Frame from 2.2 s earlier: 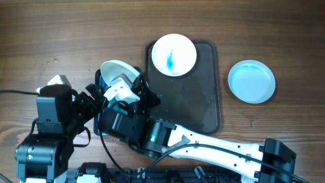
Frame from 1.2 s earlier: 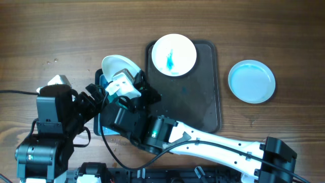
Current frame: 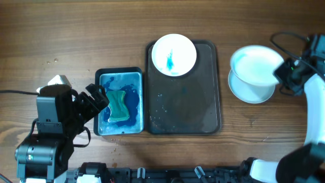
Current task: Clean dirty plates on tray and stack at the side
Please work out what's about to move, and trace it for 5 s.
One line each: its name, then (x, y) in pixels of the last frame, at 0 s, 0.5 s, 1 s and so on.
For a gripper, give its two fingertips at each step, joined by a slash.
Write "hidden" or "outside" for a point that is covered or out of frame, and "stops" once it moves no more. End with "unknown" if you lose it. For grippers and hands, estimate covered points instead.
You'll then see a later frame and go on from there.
white plate: (257, 66) (251, 81) stops
white plate: (174, 55) (174, 55) (174, 55) (174, 55) (176, 64) (180, 74) (188, 89) (185, 101) stops
robot's left gripper: (79, 106)/(102, 89) (79, 106)/(102, 89) (79, 106)/(102, 89) (79, 106)/(102, 89) (79, 106)/(102, 89) (79, 106)/(102, 89) (82, 106)/(105, 89) (97, 116)/(118, 102) (122, 114)/(122, 113) (114, 109)/(126, 103) (116, 101)/(117, 101)
robot's right gripper: (282, 80)/(282, 80) (265, 82)/(274, 90) (207, 53)/(218, 52) (192, 57)/(199, 56) (194, 60)/(195, 60) (206, 63)/(206, 63) (212, 94)/(212, 94) (206, 100)/(214, 100) stops

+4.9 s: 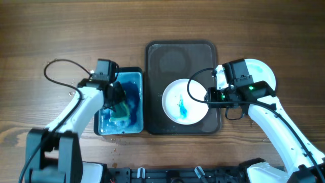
white plate: (185, 101) (185, 101) (185, 101) (185, 101) (184, 99) (183, 98) (181, 97) (184, 93) (183, 93) (182, 94) (181, 95)
green sponge: (119, 107) (118, 108) (118, 110) (124, 112) (148, 108) (171, 104) (173, 101) (187, 95) (190, 98) (178, 99) (157, 98)
robot's left gripper: (112, 101)/(121, 97) (108, 104)/(122, 98) (117, 111)/(119, 111) (114, 97)/(114, 97) (141, 80)/(141, 80) (179, 95)/(179, 95) (166, 100)/(166, 100) (185, 88)/(185, 88) (196, 101)/(196, 101) (163, 95)/(163, 95) (159, 95)/(159, 95)
robot's right gripper: (205, 99)/(214, 99) (205, 99)/(214, 99) (209, 98)/(220, 99) (207, 98)/(218, 98) (204, 98)/(206, 98) stops

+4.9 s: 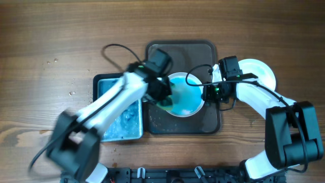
white plate: (181, 95) (177, 94) (157, 87) (136, 84) (125, 83) (128, 80) (128, 80) (147, 76) (201, 65) (245, 63) (250, 79)
green sponge: (165, 98) (118, 102) (117, 111) (116, 116) (117, 116) (117, 116) (117, 116) hidden hidden (117, 116) (117, 116)
robot's left gripper: (164, 96)/(164, 96) (115, 103)/(115, 103) (102, 113)/(118, 102) (86, 113)/(106, 95) (85, 117)/(106, 100) stops
robot's right gripper: (203, 97)/(204, 98) (206, 100)/(206, 100) (200, 83)/(201, 83) (154, 75)/(154, 75) (143, 79)/(143, 79) (142, 78)/(142, 78) (140, 78)/(140, 78) (148, 79)/(149, 79) (207, 51)/(207, 51) (268, 75)/(268, 75) (268, 90)/(272, 95)

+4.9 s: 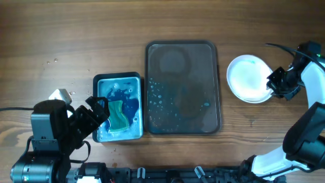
robot's left gripper: (85, 118)/(106, 100) (85, 118)/(106, 100) (85, 118)/(106, 100) (85, 118)/(106, 100) (85, 118)/(106, 100) (85, 118)/(106, 100) (85, 118)/(106, 100) (83, 91)/(106, 88) (100, 95)/(121, 98) (104, 97)/(124, 99) (104, 97)/(124, 99)
robot's right gripper: (268, 90)/(271, 93) (248, 69)/(256, 73) (226, 101)/(249, 93) (227, 91)/(255, 85) (222, 100)/(247, 94) (220, 98)/(244, 92) stops

